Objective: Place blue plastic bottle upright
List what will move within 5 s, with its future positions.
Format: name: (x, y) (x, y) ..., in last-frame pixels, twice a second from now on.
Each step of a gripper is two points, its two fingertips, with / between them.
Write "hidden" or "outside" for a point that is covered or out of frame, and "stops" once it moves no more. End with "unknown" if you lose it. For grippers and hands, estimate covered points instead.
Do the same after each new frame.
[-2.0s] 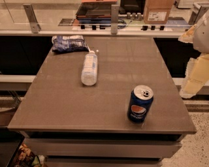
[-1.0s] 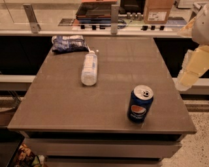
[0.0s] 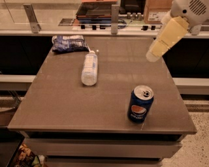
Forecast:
robot gripper with yellow fingers: (150, 59)/(162, 22) (130, 50)/(155, 22) (114, 44)/(153, 25) (112, 42)/(153, 26) (106, 39)/(150, 28) (99, 37)/(145, 33) (89, 37)/(140, 41) (81, 39)/(133, 44) (75, 40)/(126, 46) (73, 45)/(122, 50) (69, 50)/(118, 55)

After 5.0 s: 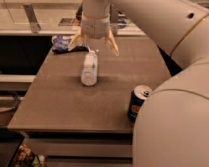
robot gripper with yellow fingers: (69, 50)/(118, 55) (69, 54)/(116, 60) (69, 57)/(115, 62) (71, 59)/(115, 61) (73, 60)/(115, 61) (71, 61)/(113, 62) (67, 63)/(109, 61) (76, 66)/(100, 65) (79, 67)/(96, 66) stops

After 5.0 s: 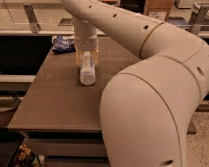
clear plastic water bottle: (88, 69) (92, 66) (100, 61) (106, 54) (112, 44) (114, 37) (114, 32) (110, 31) (109, 30) (106, 29) (103, 27)
robot gripper with yellow fingers: (79, 67)/(96, 66) (83, 63)/(101, 62) (91, 57)/(108, 55) (97, 50)/(114, 48) (102, 41)/(118, 38) (105, 33)/(119, 30) (104, 29)/(117, 26) (101, 30)/(114, 25) (99, 30)/(112, 25) (97, 29)/(109, 24) (94, 28)/(105, 23)

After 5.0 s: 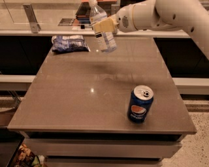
clear plastic water bottle: (103, 27) (97, 29) (96, 32) (96, 35) (96, 38) (95, 40) (94, 43) (93, 44) stops
robot gripper with yellow fingers: (94, 28)/(105, 23) (90, 30)/(100, 24) (89, 34)/(98, 27) (90, 38)/(98, 30) (90, 40)/(98, 33) (90, 42)/(97, 34) (89, 45)/(97, 37) (90, 47)/(97, 39) (90, 48)/(97, 40) stops

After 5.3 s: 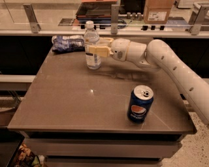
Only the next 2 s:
robot gripper with yellow fingers: (89, 49)/(96, 41) (89, 50)/(96, 41) (88, 50)/(95, 41) (85, 52)/(94, 40) (82, 54)/(93, 38)

